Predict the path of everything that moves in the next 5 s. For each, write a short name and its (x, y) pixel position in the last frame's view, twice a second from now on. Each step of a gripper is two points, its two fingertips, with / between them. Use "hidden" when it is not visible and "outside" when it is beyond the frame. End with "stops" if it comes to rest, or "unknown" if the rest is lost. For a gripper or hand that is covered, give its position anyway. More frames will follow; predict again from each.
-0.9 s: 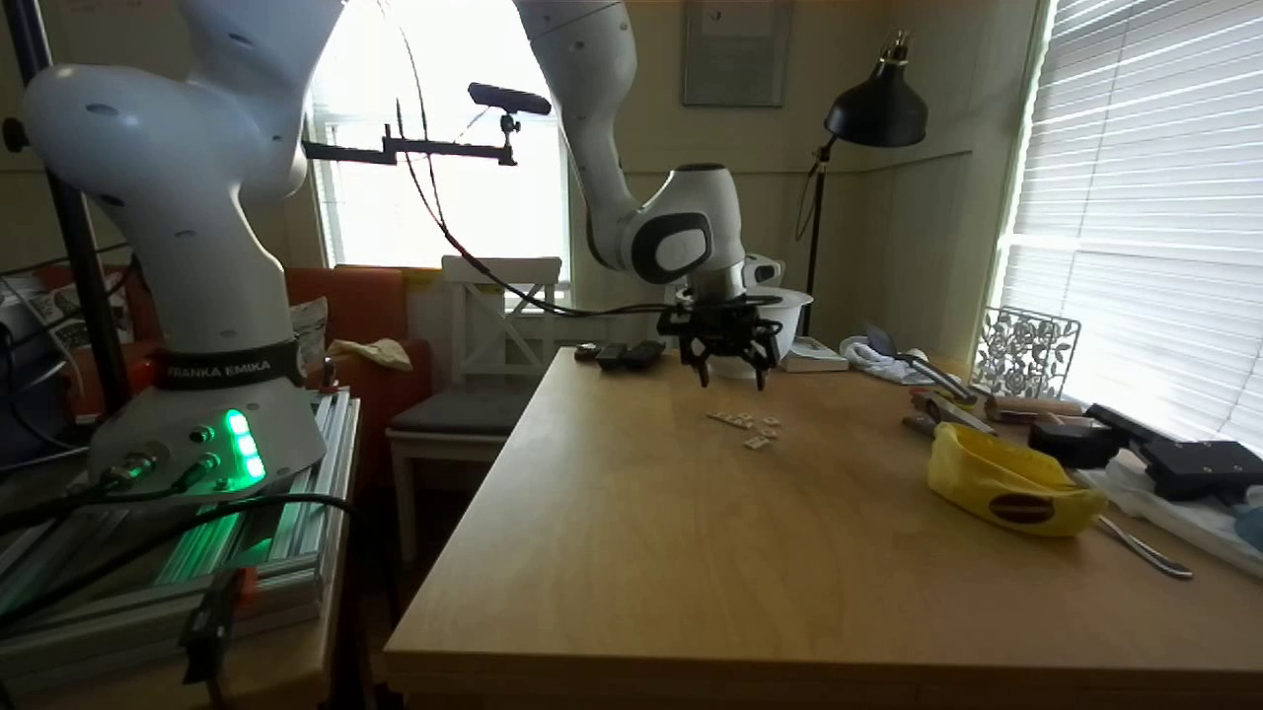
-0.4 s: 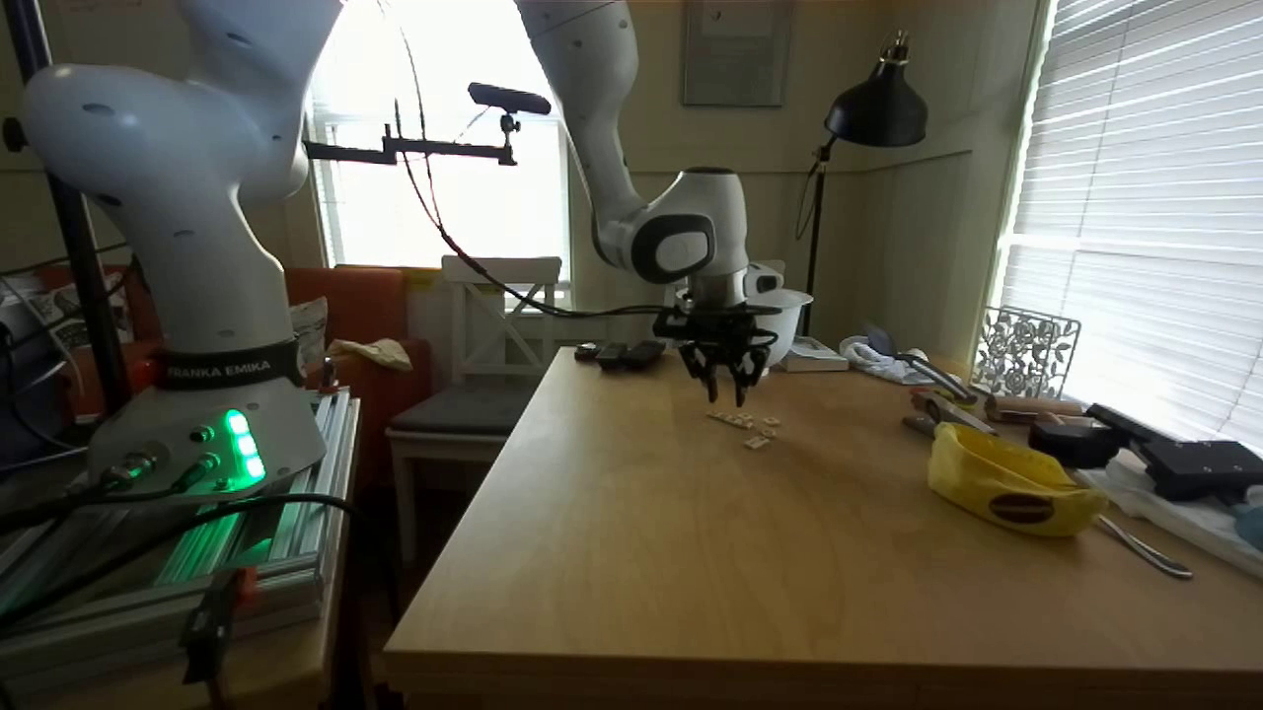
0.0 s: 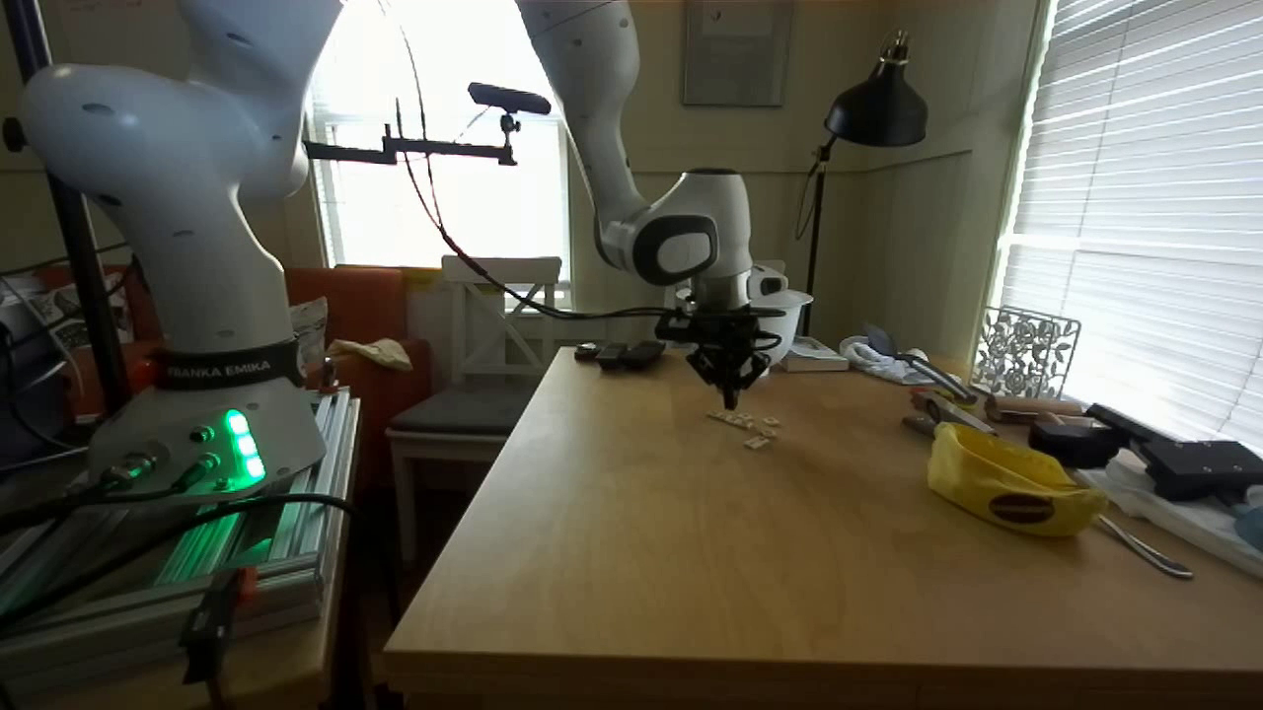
gripper: (734, 406)/(730, 405) (740, 409)/(739, 409) (745, 407)/(744, 407) (745, 407)/(745, 407) (746, 412)/(745, 412) (751, 413)/(751, 413) (767, 423)/(766, 423) (787, 434)/(787, 434) (796, 420)/(795, 420) (775, 382)/(769, 381) (763, 369)/(730, 365)

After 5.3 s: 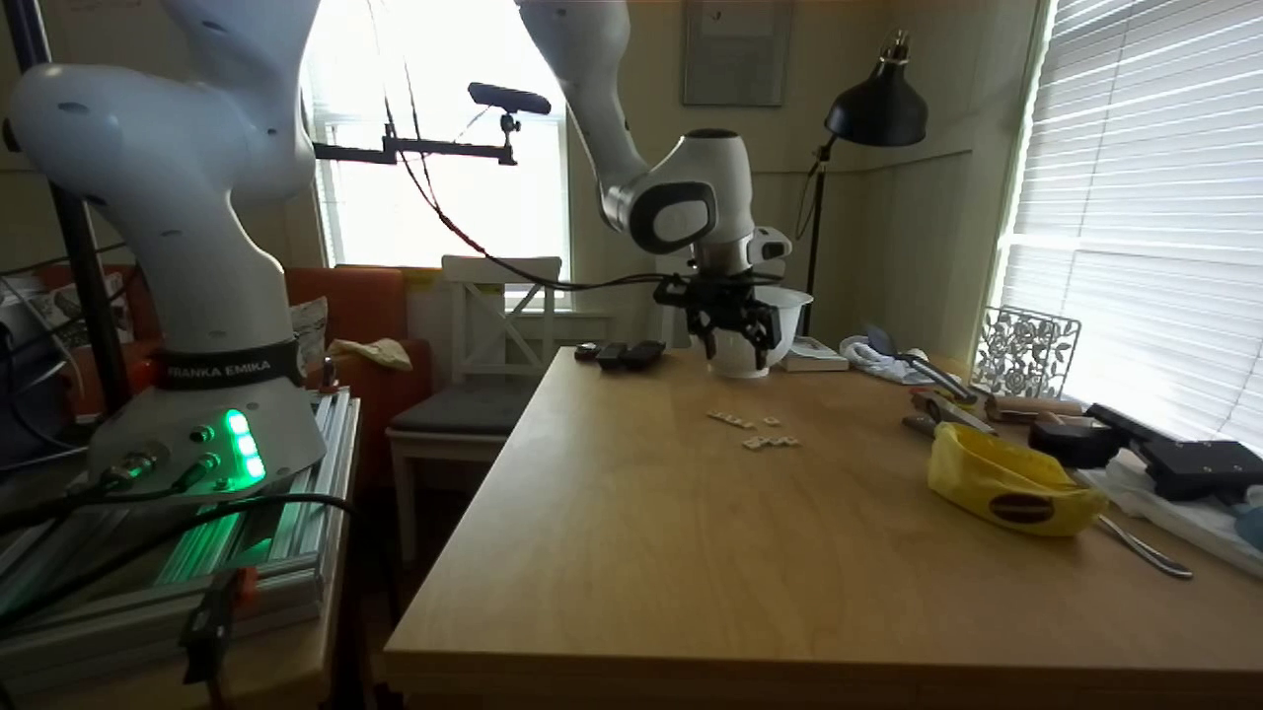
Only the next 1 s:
gripper: (760, 366)/(716, 357) (738, 355)/(692, 340) (726, 347)/(681, 333)

